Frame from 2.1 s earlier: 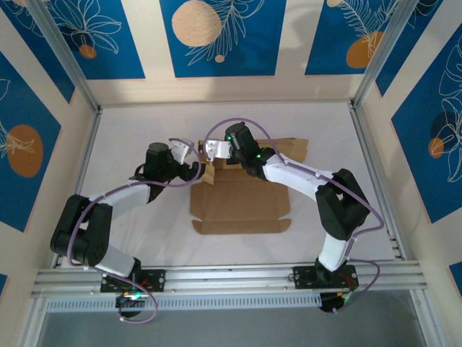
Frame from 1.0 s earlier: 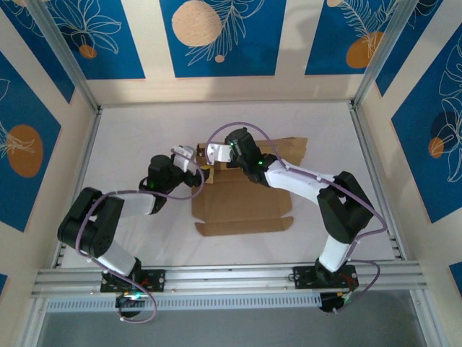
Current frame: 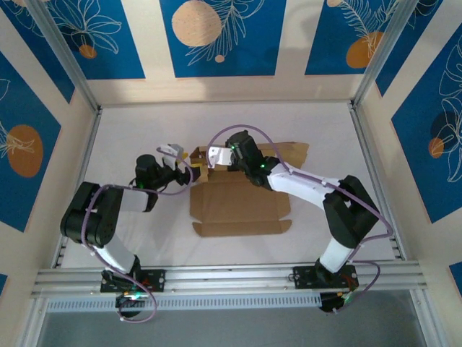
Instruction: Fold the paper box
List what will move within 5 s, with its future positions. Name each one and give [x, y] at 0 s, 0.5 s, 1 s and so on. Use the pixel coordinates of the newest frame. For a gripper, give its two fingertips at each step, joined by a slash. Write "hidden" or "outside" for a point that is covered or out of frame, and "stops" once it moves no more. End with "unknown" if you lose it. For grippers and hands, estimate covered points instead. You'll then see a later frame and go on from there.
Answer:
brown cardboard box: [244, 188] [246, 187] [244, 188] [241, 187] [242, 181] [242, 180] [243, 180] [243, 179] [241, 178] [239, 178] [237, 180]
robot's left gripper: [188, 154]/[201, 163] [195, 156]/[205, 167] [194, 156]/[204, 168] [192, 152]/[204, 164] [156, 132]/[174, 140] [170, 143]/[185, 151] [186, 150]/[198, 161] [192, 153]/[206, 167] [190, 151]/[205, 164] [186, 145]/[202, 157] [191, 145]/[204, 153]
robot's right gripper: [227, 147]/[227, 146] [229, 146]/[229, 145] [226, 142]/[226, 141] [223, 148]/[223, 147] [228, 140]/[228, 139] [226, 140]/[226, 139] [225, 138]/[225, 137] [224, 143]/[224, 142] [220, 142]/[220, 141] [218, 142]/[218, 141] [217, 146]/[216, 146]

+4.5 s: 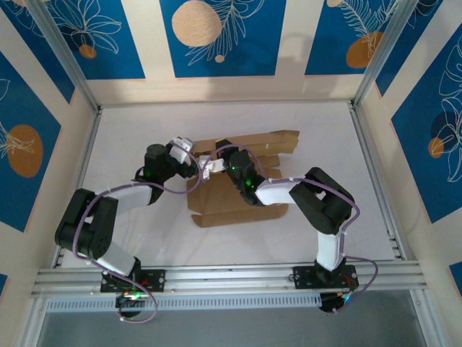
robot's left gripper: [186, 145]/[202, 157] [191, 145]/[204, 153] [193, 145]/[204, 151] [194, 146]/[208, 155] [196, 150]/[212, 161] [196, 153]/[211, 168] [179, 149]/[195, 162] [150, 134]/[169, 141] [161, 140]/[177, 146] [175, 144]/[188, 154] [190, 153]/[200, 165]

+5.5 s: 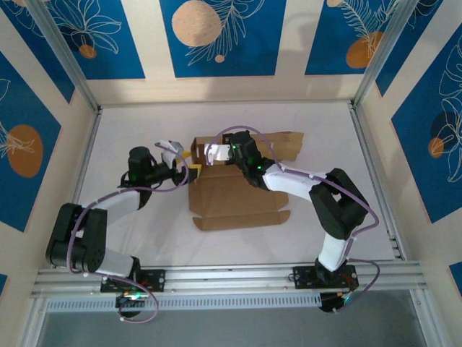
robot's left gripper: [191, 154]/[201, 166] [163, 135]/[178, 144] [159, 142]/[174, 150] [183, 152]/[194, 164] [190, 152]/[201, 164] [187, 150]/[201, 164] [189, 150]/[204, 165] [188, 149]/[203, 164] stops
robot's right gripper: [224, 137]/[224, 137] [225, 138]/[225, 137] [227, 138]/[227, 137] [224, 138]/[224, 137] [220, 140]/[220, 139] [220, 142]/[220, 141] [219, 143]/[219, 143] [218, 142]/[218, 141] [220, 140]/[220, 139] [217, 142]/[217, 141] [215, 146]/[215, 145]

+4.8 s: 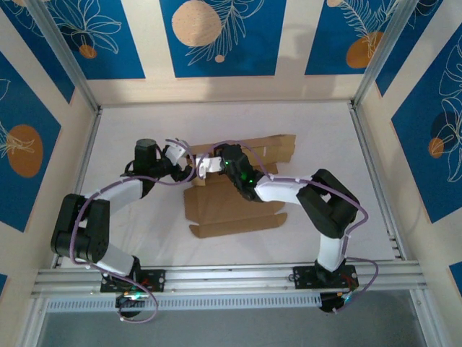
brown cardboard box: [237, 184] [234, 180] [234, 177] [234, 179] [231, 182] [229, 184] [228, 184] [230, 185] [236, 186] [241, 190] [243, 193]
robot's left gripper: [187, 151]/[199, 165] [185, 151]/[198, 165] [185, 146]/[200, 159] [190, 147]/[197, 154] [190, 147]/[194, 149] [192, 146]/[194, 148] [194, 142]/[196, 144] [196, 142]/[197, 143] [201, 139]/[204, 141] [209, 146]/[211, 148] [211, 147]/[213, 149]
robot's right gripper: [216, 146]/[216, 145] [214, 143]/[214, 143] [214, 144]/[214, 143] [213, 143]/[213, 142] [212, 149]/[213, 142] [223, 150]/[233, 135] [273, 127]/[283, 128] [265, 145]/[273, 152] [257, 143]/[266, 151] [241, 138]/[257, 136] [230, 154]/[245, 147]

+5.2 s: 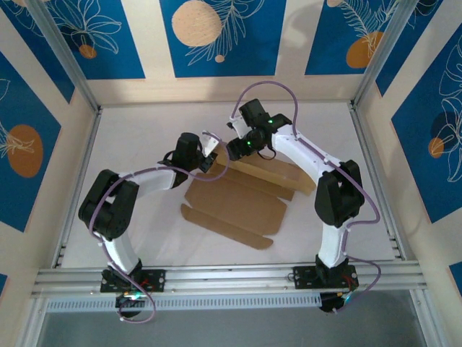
brown cardboard box: [243, 193] [243, 192] [241, 192] [239, 189] [236, 182] [234, 185] stops
robot's left gripper: [210, 148]/[214, 151] [205, 151]/[212, 156] [212, 151]/[213, 152] [212, 149]/[213, 149] [194, 150]/[195, 150] [193, 161]/[194, 161] stops
robot's right gripper: [232, 154]/[244, 148] [233, 154]/[244, 148] [232, 153]/[242, 149] [233, 149]/[246, 146] [269, 125]/[286, 129] [266, 148]/[282, 156] [262, 147]/[273, 157] [261, 150]/[264, 156] [262, 151]/[263, 152] [263, 148]/[269, 159] [287, 158]/[289, 160]

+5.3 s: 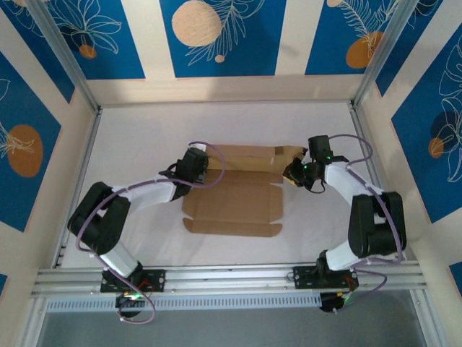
robot's right gripper: [284, 175]/[288, 178] [279, 175]/[289, 182] [271, 174]/[280, 181] [265, 166]/[272, 172] [274, 167]/[285, 173] [268, 174]/[279, 179] [262, 164]/[270, 171] [256, 173]/[263, 178] [255, 172]/[262, 176] [271, 163]/[283, 166] [305, 142]/[312, 147]

